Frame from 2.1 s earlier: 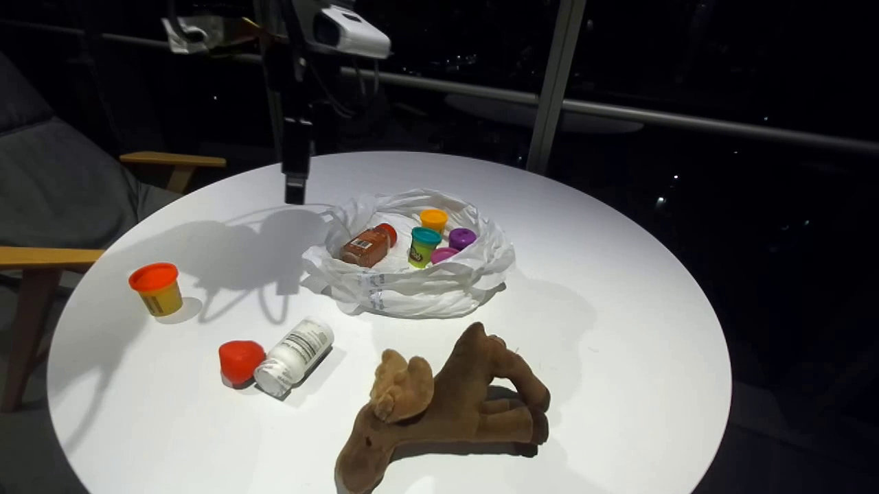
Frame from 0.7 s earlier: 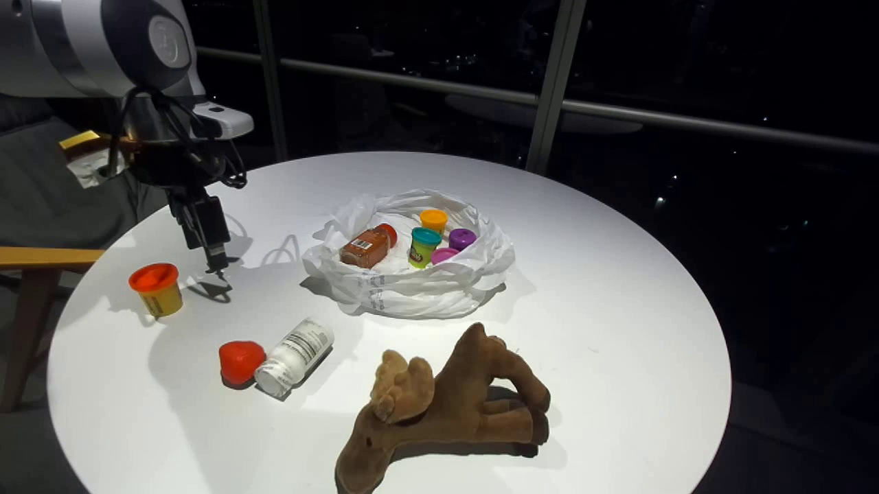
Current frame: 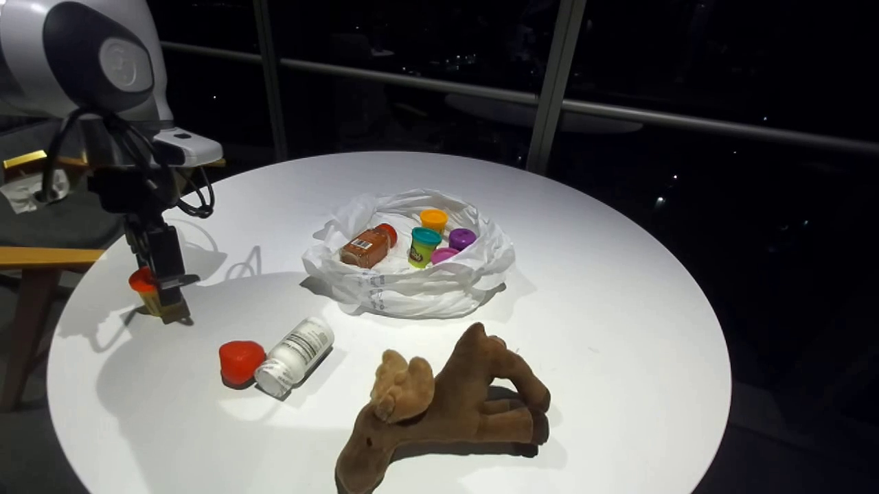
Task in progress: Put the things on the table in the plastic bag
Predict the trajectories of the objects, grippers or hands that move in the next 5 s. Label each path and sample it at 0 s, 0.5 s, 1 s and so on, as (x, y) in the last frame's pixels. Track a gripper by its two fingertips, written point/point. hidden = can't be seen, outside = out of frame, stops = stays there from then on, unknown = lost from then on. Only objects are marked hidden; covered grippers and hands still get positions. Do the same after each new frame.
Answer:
yellow tub with red-orange lid: (157, 290) (160, 291) (236, 274) (316, 256) (386, 241) (389, 249) (391, 257) stops
gripper: (172, 302)/(152, 279) (174, 302)/(162, 288) (234, 250)/(224, 239) (363, 210)/(354, 200) (400, 254)/(391, 244) (397, 249)/(385, 230) (362, 240)/(331, 228) (360, 268)/(310, 260) (342, 303)/(279, 302) (323, 331)/(253, 330) (335, 342)/(269, 334)

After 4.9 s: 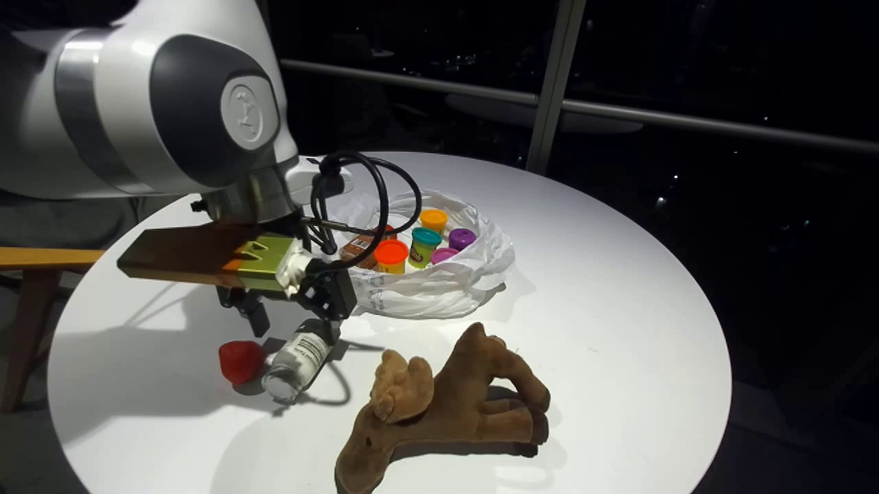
white pill bottle: (298, 361) (295, 358) (296, 304) (325, 209) (369, 187) (392, 223) (404, 243) stops
gripper: (331, 339)/(264, 333) (337, 350)/(293, 343) (327, 315)/(292, 310) (360, 175)/(329, 176) (397, 183)/(373, 184) (417, 200)/(394, 202) (417, 171)/(381, 177) (345, 164)/(315, 161) (299, 218)/(272, 212) (266, 316)/(234, 295) (224, 435)/(184, 391)

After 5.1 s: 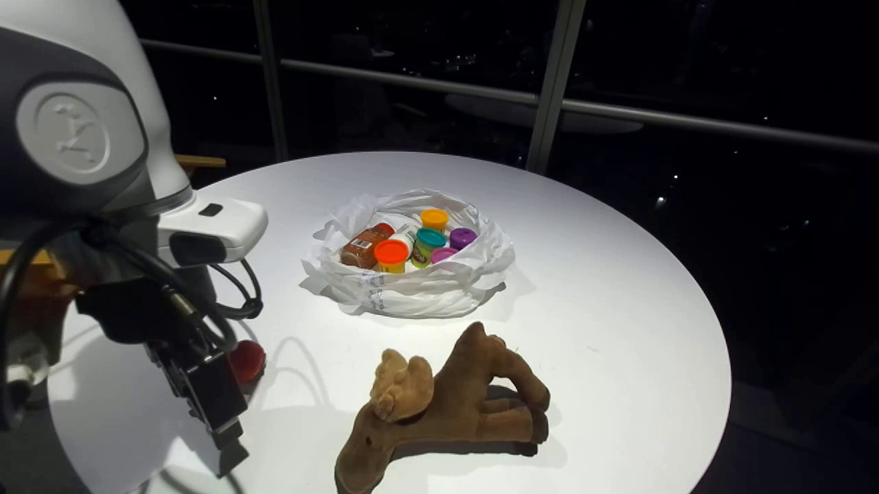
red toy strawberry: (242, 362) hidden hidden (242, 362) (245, 360) (239, 371) (241, 363) (303, 262) (374, 204) (395, 209) (401, 218)
gripper: (228, 437)/(187, 392) (257, 408)/(211, 369) (258, 407)/(211, 368) (265, 381)/(217, 349) (285, 371)/(238, 345) (273, 377)/(251, 365) (266, 384)/(245, 371) (331, 275)/(313, 265) (404, 201)/(391, 195) (432, 216)/(417, 205) (444, 211)/(424, 201)

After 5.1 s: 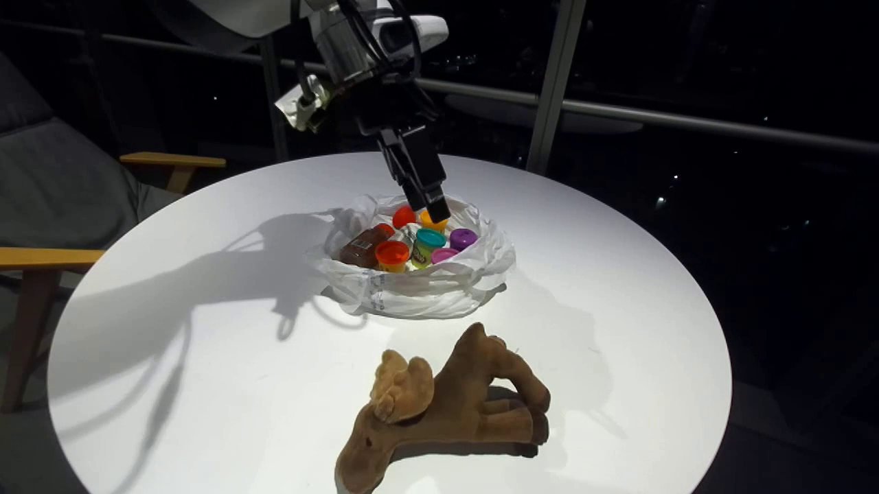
brown plush moose: (439, 406) (439, 406) (439, 406) (439, 406) (439, 406) (436, 355) (425, 286) (414, 216) (408, 194) (404, 210) (400, 215)
gripper: (444, 218)/(422, 208) (472, 326)/(424, 302) (511, 419)/(440, 374) (482, 398)/(423, 349) (486, 420)/(444, 377) (469, 369)/(457, 357) (456, 149)/(451, 150) (430, 123)/(426, 126) (431, 201)/(428, 203) (426, 194)/(420, 198) (415, 167)/(399, 181)

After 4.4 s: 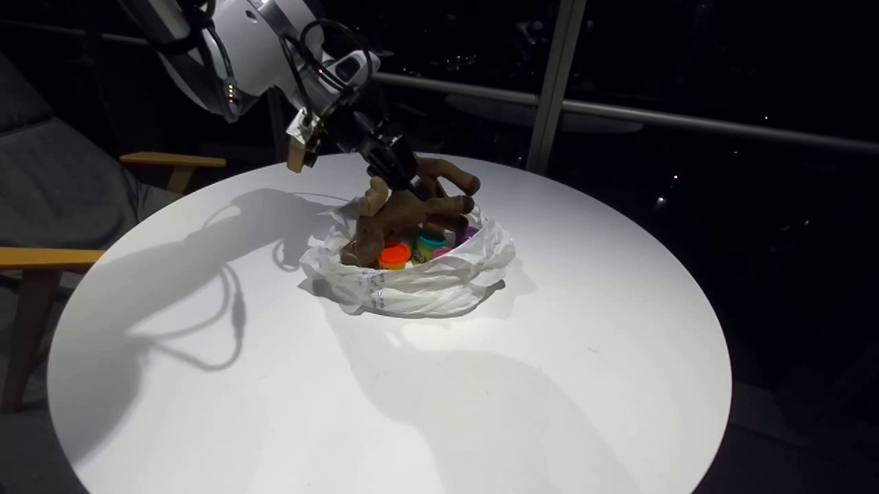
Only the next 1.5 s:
gripper: (428, 198)/(424, 200) (417, 174)/(402, 186) (385, 151)/(369, 166) (266, 95)/(248, 131)

